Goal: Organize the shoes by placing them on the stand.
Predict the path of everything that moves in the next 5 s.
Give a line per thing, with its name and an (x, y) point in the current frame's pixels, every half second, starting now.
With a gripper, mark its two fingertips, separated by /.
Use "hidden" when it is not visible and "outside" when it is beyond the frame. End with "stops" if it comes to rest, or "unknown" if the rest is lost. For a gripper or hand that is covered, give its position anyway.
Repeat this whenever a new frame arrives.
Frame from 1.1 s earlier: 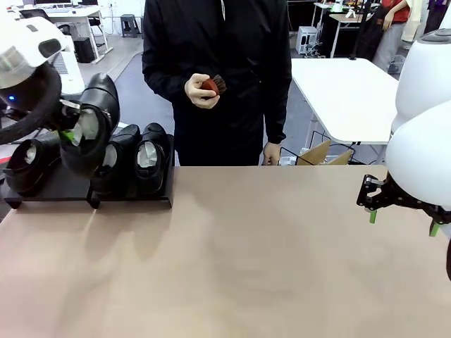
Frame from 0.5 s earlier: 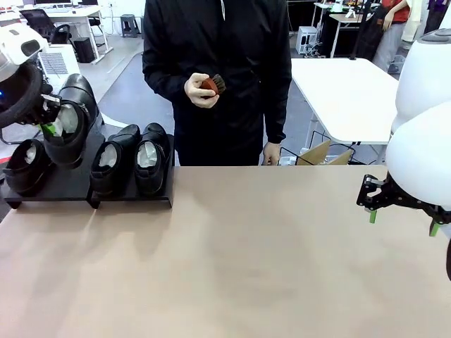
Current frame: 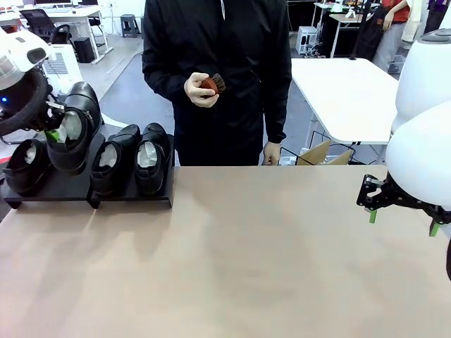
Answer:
black leather shoe: (74, 128) (62, 128) (75, 136) (73, 145) (76, 151) (77, 155) (76, 158) stops
robot's left gripper: (56, 136)/(54, 136) (44, 137)/(42, 137) (58, 144)/(56, 144) (55, 152)/(54, 152) (59, 159)/(58, 159) (60, 163)/(59, 163) (60, 164)/(56, 164) (68, 155)/(46, 155) (71, 145)/(36, 143) stops

